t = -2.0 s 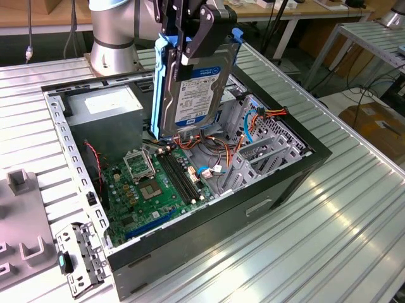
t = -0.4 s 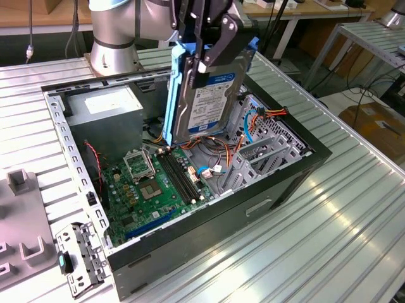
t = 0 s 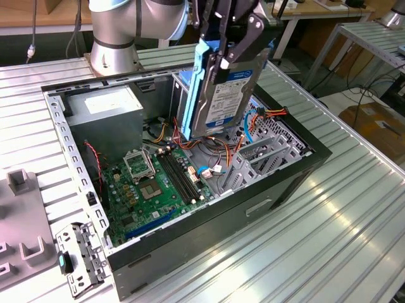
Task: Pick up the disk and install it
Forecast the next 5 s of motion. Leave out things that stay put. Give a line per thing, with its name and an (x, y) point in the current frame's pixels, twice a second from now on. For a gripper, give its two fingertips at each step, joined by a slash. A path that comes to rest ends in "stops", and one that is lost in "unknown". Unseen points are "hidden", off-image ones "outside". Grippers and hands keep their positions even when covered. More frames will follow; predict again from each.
hard disk in blue caddy: (225, 90) (230, 92) (239, 94) (250, 96) (261, 96) (267, 99) (270, 104) (275, 107) (277, 110) (277, 113) (276, 115)
gripper: (208, 69)/(219, 81) (213, 71)/(224, 83) (221, 77)/(232, 89) (237, 77)/(249, 88) (249, 76)/(261, 88) (258, 76)/(270, 87) (262, 86)/(274, 97) (269, 87)/(281, 98) (270, 91)/(281, 101) (270, 94)/(281, 105) (270, 96)/(281, 107)

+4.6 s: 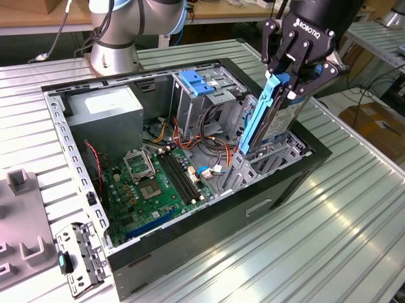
hard disk in blue caddy: (277, 114) (276, 115) (276, 116) (276, 117) (276, 118) (275, 118) (275, 119) stops
gripper: (270, 95)/(281, 106) (270, 97)/(281, 107) (270, 98)/(281, 109) (270, 99)/(281, 110) (269, 100)/(281, 111) (269, 100)/(281, 111) (269, 101)/(280, 111) (269, 101)/(280, 111) (269, 101)/(280, 111) (268, 102)/(280, 113) (268, 104)/(279, 114)

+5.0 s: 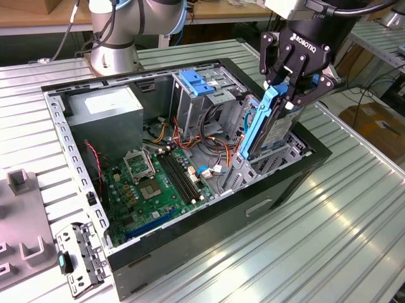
hard disk in blue caddy: (275, 122) (275, 122) (274, 123) (273, 125) (272, 126) (259, 150) (252, 165) stops
gripper: (268, 104)/(279, 114) (268, 104)/(279, 114) (267, 106)/(278, 116) (266, 108)/(277, 119) (266, 109)/(277, 119) (264, 107)/(278, 121) (262, 108)/(278, 123) (263, 117)/(271, 125) (267, 121)/(267, 121) stops

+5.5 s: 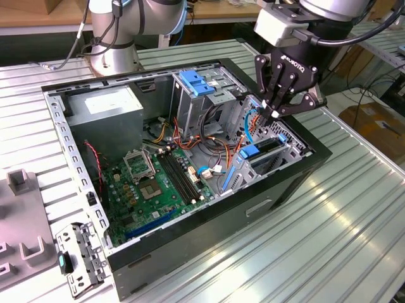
gripper: (267, 121)/(267, 122) (270, 120)/(270, 120) (275, 118)/(276, 119) (277, 118)/(277, 118) (278, 117)/(278, 117) (286, 114)/(286, 114) (291, 112)/(291, 112) stops

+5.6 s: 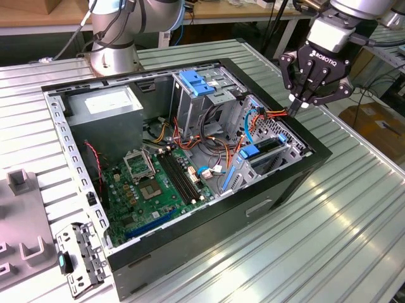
gripper: (293, 112)/(293, 112) (293, 112)/(293, 112) (293, 112)/(293, 112) (293, 112)/(293, 112) (293, 112)/(293, 112) (293, 112)/(293, 112) (294, 112)/(294, 112) (297, 110)/(297, 110) (298, 107)/(298, 107) stops

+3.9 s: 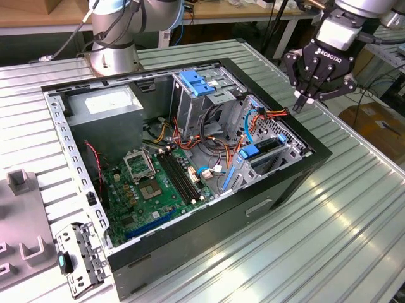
gripper: (298, 107)/(298, 107) (298, 105)/(298, 105) (299, 104)/(299, 104) (299, 104)/(299, 104) (299, 104)/(299, 105) (296, 103)/(297, 103) (295, 105)/(295, 105) (292, 106)/(296, 108) (287, 105)/(300, 109) stops

